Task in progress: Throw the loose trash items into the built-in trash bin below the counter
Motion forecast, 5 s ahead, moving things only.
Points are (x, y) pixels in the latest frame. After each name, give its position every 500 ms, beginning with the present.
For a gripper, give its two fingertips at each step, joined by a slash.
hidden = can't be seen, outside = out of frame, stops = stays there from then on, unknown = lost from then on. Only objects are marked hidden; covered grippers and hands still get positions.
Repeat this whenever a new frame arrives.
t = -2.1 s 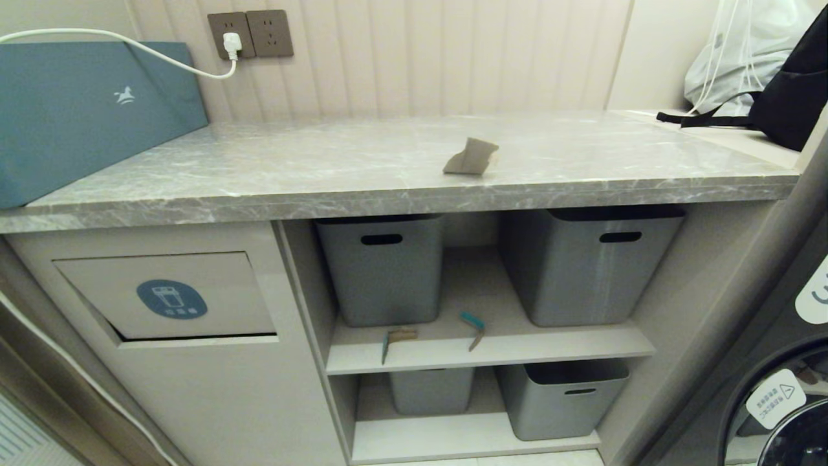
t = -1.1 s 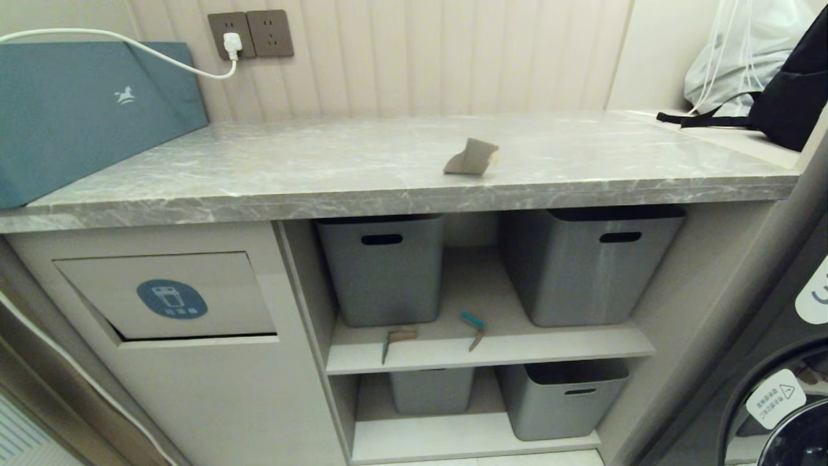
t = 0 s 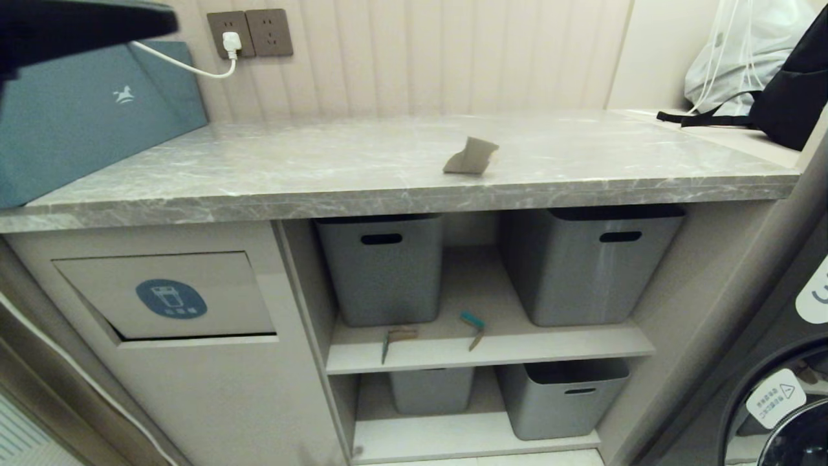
brown cardboard scrap: (472, 158) (472, 158) (472, 158) (472, 158) (472, 158) (472, 158) (472, 158) (473, 158) (473, 147) (448, 90) (357, 22)
robot's left gripper: (187, 7)/(189, 8) (385, 44)/(387, 45) (466, 132)/(468, 133) (457, 133)/(483, 157) (455, 120)/(498, 161) (465, 129)/(511, 176) (470, 125)/(518, 176) (479, 143)/(499, 163) (489, 158)/(491, 160) (459, 89)/(461, 90) outside

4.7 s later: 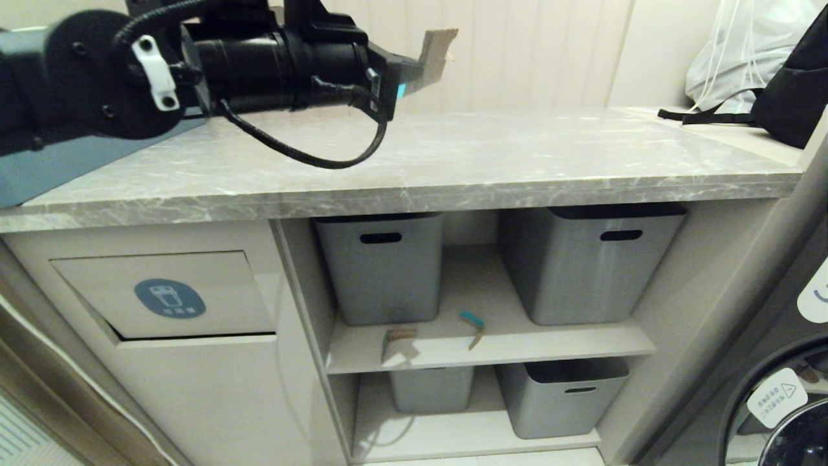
brown cardboard scrap: (428, 62) (317, 10) (136, 90) (11, 197) (16, 311) (51, 344) (92, 350) (114, 340) (141, 337) (159, 329) (178, 318)
robot's left gripper: (441, 58)/(443, 59) outside (172, 54)/(175, 55) outside (12, 337)/(16, 337) (57, 357)/(61, 357) (94, 358)/(97, 358) (118, 346)/(121, 346) (147, 344)/(150, 344) (166, 335)/(168, 335) (185, 324)/(188, 324)

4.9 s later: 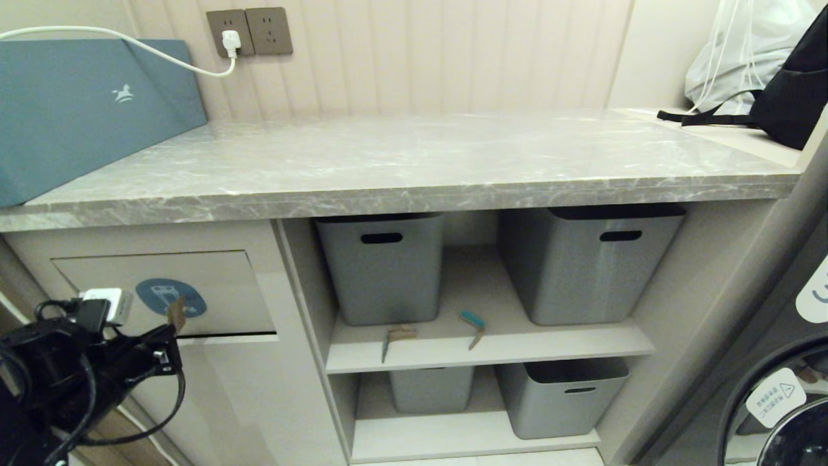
brown cardboard scrap: (176, 318) (193, 316) (210, 314) (226, 310) (229, 311) (230, 315) (230, 320) (230, 326) hidden hidden hidden
trash bin flap with blue label: (167, 296) (170, 288) (174, 280) (175, 275) (174, 275) (172, 281) (171, 285) (170, 289) (169, 292) stops
robot's left gripper: (183, 324)/(186, 324) (198, 308)/(199, 308) (213, 305)/(215, 305) (222, 298)/(224, 298) (222, 298)/(227, 298) (207, 296)/(241, 298) (198, 298)/(244, 300) (186, 305)/(240, 307) (181, 302)/(237, 304) (180, 303)/(202, 304) (189, 326)/(192, 326)

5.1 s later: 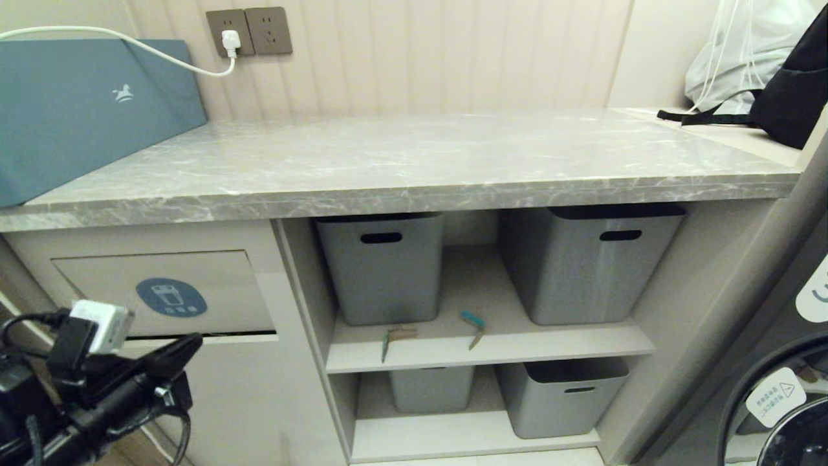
robot's left gripper: (209, 336)/(211, 336) (289, 355)/(291, 357) (316, 369)/(317, 370) (360, 355)/(361, 356) (373, 342)/(386, 352) (370, 338)/(401, 362) (373, 334)/(411, 360) (377, 332)/(417, 356) (377, 330)/(417, 353) (386, 334)/(410, 347) (396, 340)/(398, 340)

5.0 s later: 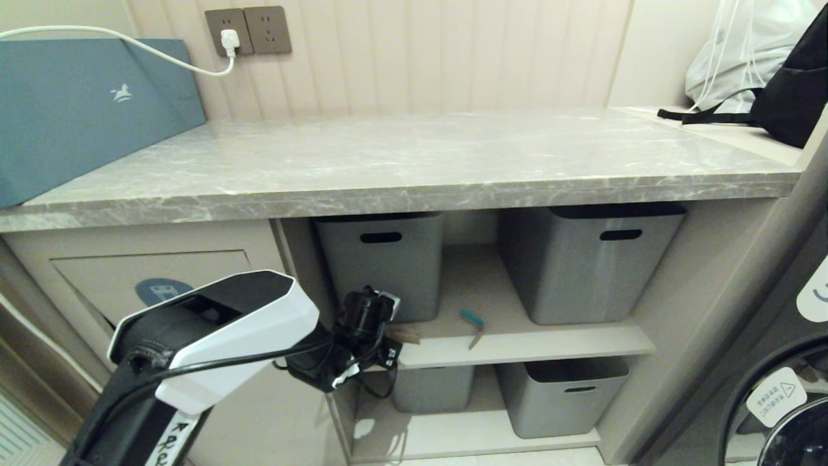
bent brown cardboard strip: (397, 339) (374, 336) (345, 340) (238, 340) (182, 342) (189, 328) (212, 317) (227, 306) (236, 305) stops
trash bin flap with blue label: (167, 296) (167, 296) (167, 296) (167, 296) (167, 296) (167, 296) (167, 295) (170, 288) (173, 279) stops
robot's left gripper: (396, 340)/(398, 340) (395, 337)/(396, 338) (336, 346)/(337, 347) (208, 339)/(210, 339) (143, 366)/(146, 366) (177, 340)/(179, 340) (205, 323)/(207, 323) (222, 311)/(223, 311) (227, 306)/(229, 306) (231, 302)/(232, 301) (224, 301)/(241, 300)

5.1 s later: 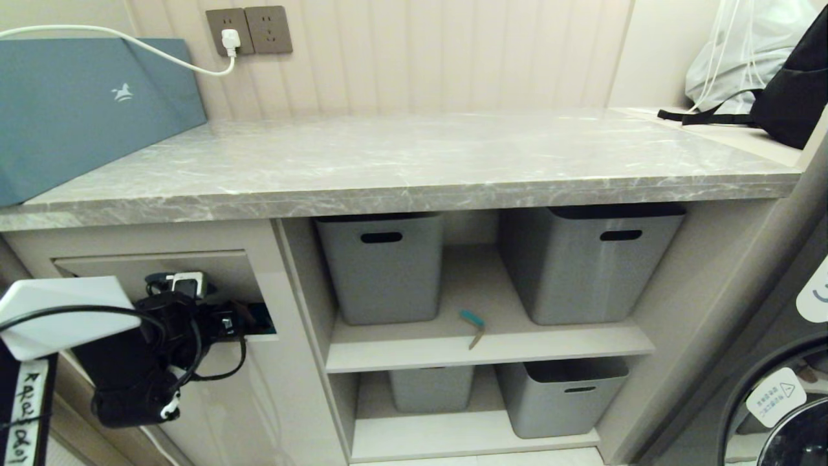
bent brown cardboard strip: (239, 311) (243, 313) (238, 317) (214, 312) (227, 322) (213, 321) (195, 311) (194, 310) (208, 317) (224, 315) (228, 315)
trash bin flap with blue label: (173, 280) (173, 281) (171, 287) (167, 296) (167, 296) (167, 296) (167, 296) (167, 296) (171, 286) stops
robot's left gripper: (221, 301)/(243, 300) (206, 300)/(249, 299) (194, 306)/(242, 305) (202, 311)/(204, 310) (215, 323)/(217, 323) (197, 320)/(199, 320) (178, 309)/(181, 309) (182, 307)/(185, 307) (190, 305)/(214, 303) (189, 303)/(233, 300) (191, 302)/(242, 300)

